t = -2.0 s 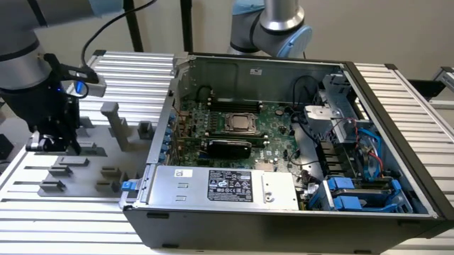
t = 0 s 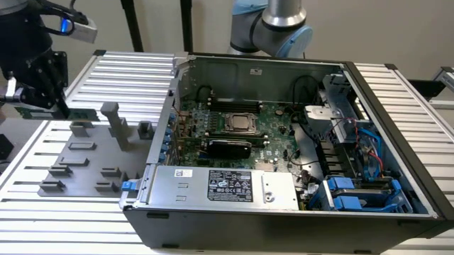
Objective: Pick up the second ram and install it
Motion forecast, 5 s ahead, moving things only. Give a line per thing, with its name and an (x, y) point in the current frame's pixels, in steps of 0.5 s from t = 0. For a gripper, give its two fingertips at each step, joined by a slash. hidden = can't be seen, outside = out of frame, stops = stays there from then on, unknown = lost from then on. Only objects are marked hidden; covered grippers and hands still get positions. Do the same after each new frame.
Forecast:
green RAM stick: (57, 114) (59, 103) (63, 91) (72, 84) (83, 78) (95, 77) (108, 75) (120, 74) (134, 72) (148, 73) (162, 74)
black robot gripper: (62, 118)/(64, 114) (63, 106)/(65, 102) (67, 94)/(69, 90) (76, 87)/(78, 83) (87, 82)/(89, 78) (100, 80)/(101, 76) (112, 78)/(113, 75) (124, 77)/(126, 73) (138, 75)/(139, 72) (152, 76)/(153, 73) (166, 77)/(167, 74)

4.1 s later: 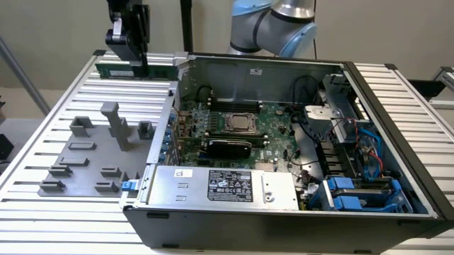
green RAM stick: (137, 72) (151, 73) (165, 74) (179, 75) (193, 77) (206, 78) (218, 79) (226, 80) (230, 81) (235, 81) (239, 82)
black robot gripper: (140, 75)/(142, 72) (154, 76)/(156, 73) (169, 78)/(169, 74) (183, 79)/(183, 75) (197, 80)/(197, 77) (210, 82)/(210, 78) (222, 83)/(222, 79) (230, 84)/(230, 80) (234, 84)/(234, 81) (238, 85)/(238, 81) (242, 85)/(242, 81)

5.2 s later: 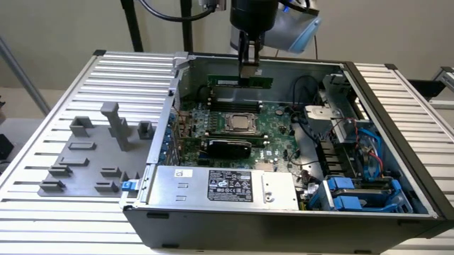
green RAM stick: (240, 82) (241, 83) (242, 83) (242, 83) (242, 85) (241, 87) (241, 89) (241, 92) (240, 95) (240, 99) (240, 103)
black robot gripper: (244, 85)/(244, 81) (245, 85)/(245, 82) (245, 86)/(245, 82) (245, 86)/(245, 82) (245, 88)/(245, 84) (245, 90)/(245, 86) (244, 92)/(244, 89) (244, 94)/(244, 91) (243, 98)/(243, 94) (243, 102)/(243, 98) (242, 105)/(242, 102)

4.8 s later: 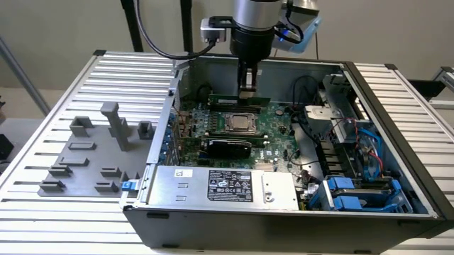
green RAM stick: (240, 101) (239, 104) (239, 107) (238, 110) (238, 113) (238, 116) (237, 119) (237, 122) (237, 125) stops
black robot gripper: (243, 104)/(243, 101) (242, 107)/(242, 104) (242, 110)/(242, 107) (242, 113)/(242, 110) (241, 116)/(241, 113) (241, 119)/(241, 116) (241, 122)/(241, 118) (241, 125)/(241, 121) (241, 127)/(241, 124) stops

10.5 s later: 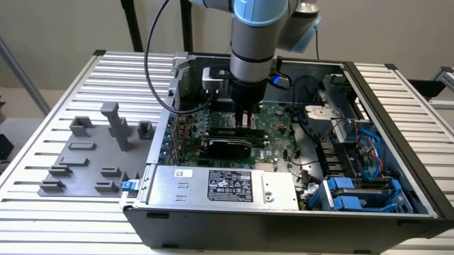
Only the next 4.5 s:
black robot gripper: (240, 135)/(240, 132) (240, 135)/(240, 132) (240, 136)/(240, 130) (240, 133)/(240, 127) stops

